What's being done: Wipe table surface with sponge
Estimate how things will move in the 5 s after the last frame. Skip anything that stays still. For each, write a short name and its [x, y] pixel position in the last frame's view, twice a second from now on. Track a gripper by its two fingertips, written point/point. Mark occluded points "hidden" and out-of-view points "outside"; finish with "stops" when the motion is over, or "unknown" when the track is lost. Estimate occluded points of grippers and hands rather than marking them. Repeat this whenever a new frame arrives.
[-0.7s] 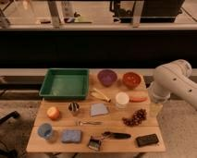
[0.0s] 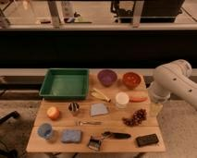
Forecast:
robot's right gripper: [152, 114]/[147, 92] [152, 114]/[147, 92] [152, 114]/[146, 92] [143, 117]/[137, 95] [136, 121]/[128, 98] [131, 125]/[122, 102] [122, 129]/[112, 106] [115, 132]/[104, 110] [103, 137]/[92, 113] [82, 148]/[70, 123] [74, 152]/[61, 128]

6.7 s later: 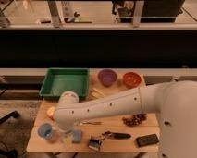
blue sponge: [71, 136] [71, 136] [71, 136] [71, 136] [71, 136] [71, 136] [71, 136] [70, 138] [69, 139] [69, 138] [70, 136]
robot's right gripper: [67, 148]/[56, 127] [74, 145]/[64, 125] [80, 143]/[71, 123] [80, 145]/[71, 126] [79, 148]/[68, 129] [78, 145]/[68, 126] [77, 142]/[69, 127] [75, 147]/[67, 132] [74, 144]/[68, 135] [74, 141]/[69, 132] [74, 138]/[70, 130]

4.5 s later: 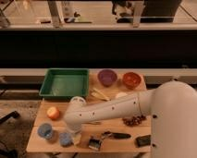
blue sponge: [69, 138] [70, 136] [72, 134] [72, 135] [71, 136] [68, 139] [69, 140] [74, 138] [72, 137] [68, 138] [69, 140]
robot's right gripper: [74, 141]/[69, 132] [74, 138]/[70, 130] [76, 136]/[73, 128] [76, 136]/[73, 129] [75, 138]/[71, 131] [72, 141]/[68, 134] [73, 142]/[69, 134] [79, 139]/[75, 133] [78, 137]/[74, 131] [71, 138]/[68, 132] [73, 141]/[69, 135]

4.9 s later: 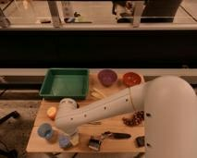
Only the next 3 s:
blue sponge: [68, 140] [74, 140] [76, 136] [70, 139] [70, 142] [74, 139] [70, 137]
robot's right gripper: [72, 141]/[68, 135] [77, 142]/[73, 136] [83, 136]/[79, 130] [73, 139]/[70, 133] [73, 143]/[69, 138] [79, 140]/[75, 134] [75, 137]/[71, 131]

